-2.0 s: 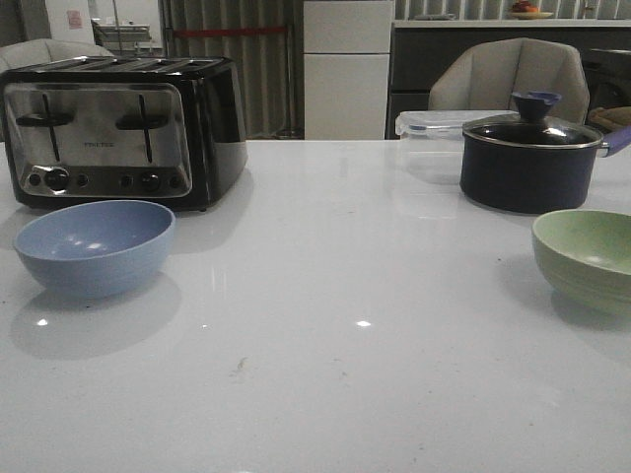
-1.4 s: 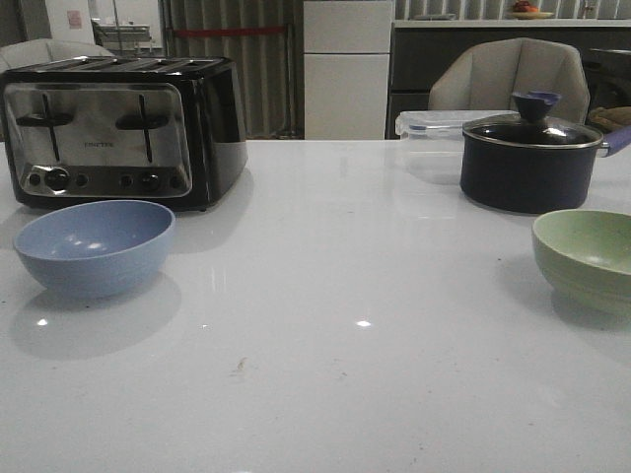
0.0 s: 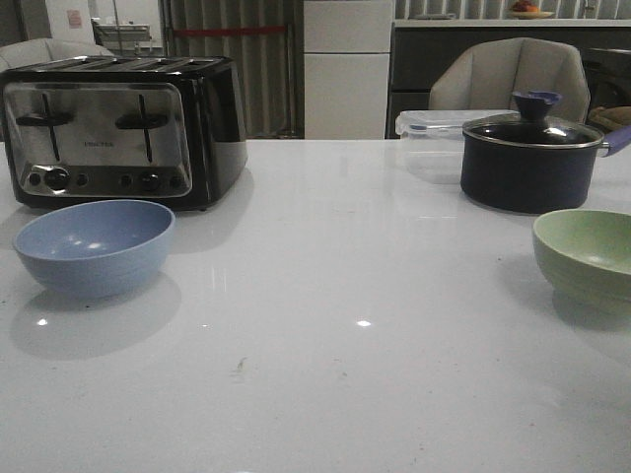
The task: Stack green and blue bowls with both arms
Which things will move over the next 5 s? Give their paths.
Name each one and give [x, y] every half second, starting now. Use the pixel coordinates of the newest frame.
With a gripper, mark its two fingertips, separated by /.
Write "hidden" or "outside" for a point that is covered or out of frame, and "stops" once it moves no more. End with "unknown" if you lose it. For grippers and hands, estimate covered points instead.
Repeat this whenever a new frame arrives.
green bowl: [607, 261] [607, 261] [607, 261] [607, 261] [607, 261] [610, 261] [583, 235] [503, 167] [322, 277] [312, 315] [312, 316]
robot's right gripper: outside outside outside outside outside outside outside [553, 168]/[573, 170] [371, 261]/[388, 257] [357, 301]/[378, 294] [342, 225]/[379, 216]

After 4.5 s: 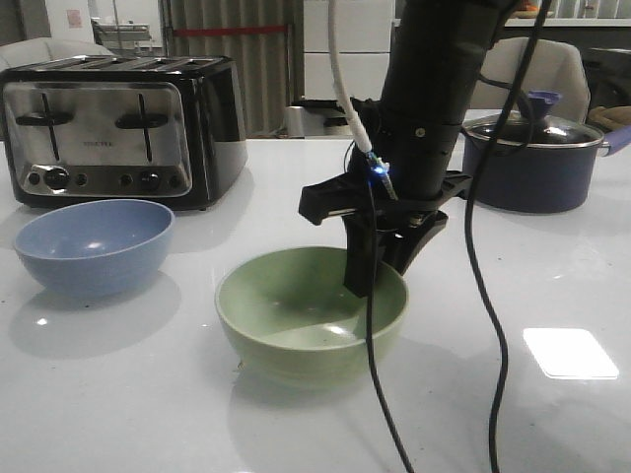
blue bowl: [95, 248] [95, 248] [95, 248] [95, 248] [95, 248] [95, 248] [95, 248] [95, 248] [91, 247] [187, 211] [297, 181]
robot's left gripper: outside outside outside outside outside outside [8, 253]/[64, 248] [26, 267]/[64, 263] [34, 264]/[49, 263] [104, 145]/[116, 145] [257, 170]/[269, 172]
robot's right gripper: [356, 301]/[379, 294] [341, 216]/[378, 207] [485, 27]/[528, 20] outside outside stops

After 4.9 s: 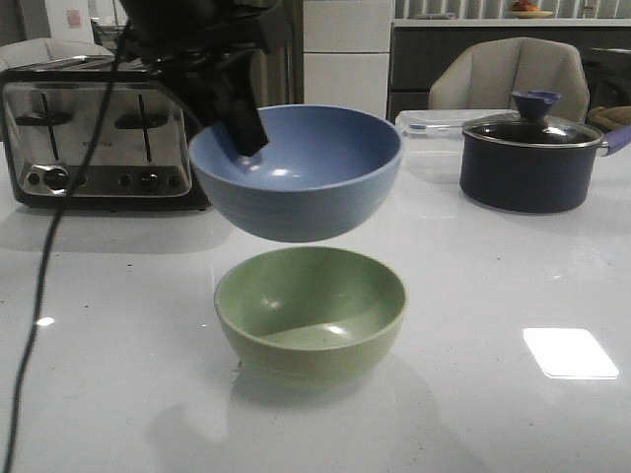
blue bowl: [296, 172] [304, 230] [310, 279] [309, 290] stops
robot's left gripper: [240, 163]/[251, 165] [274, 245]/[285, 249] [263, 253]/[274, 258] [250, 259]/[290, 276] [221, 110]/[269, 119] [12, 50]/[59, 62] outside outside outside outside outside

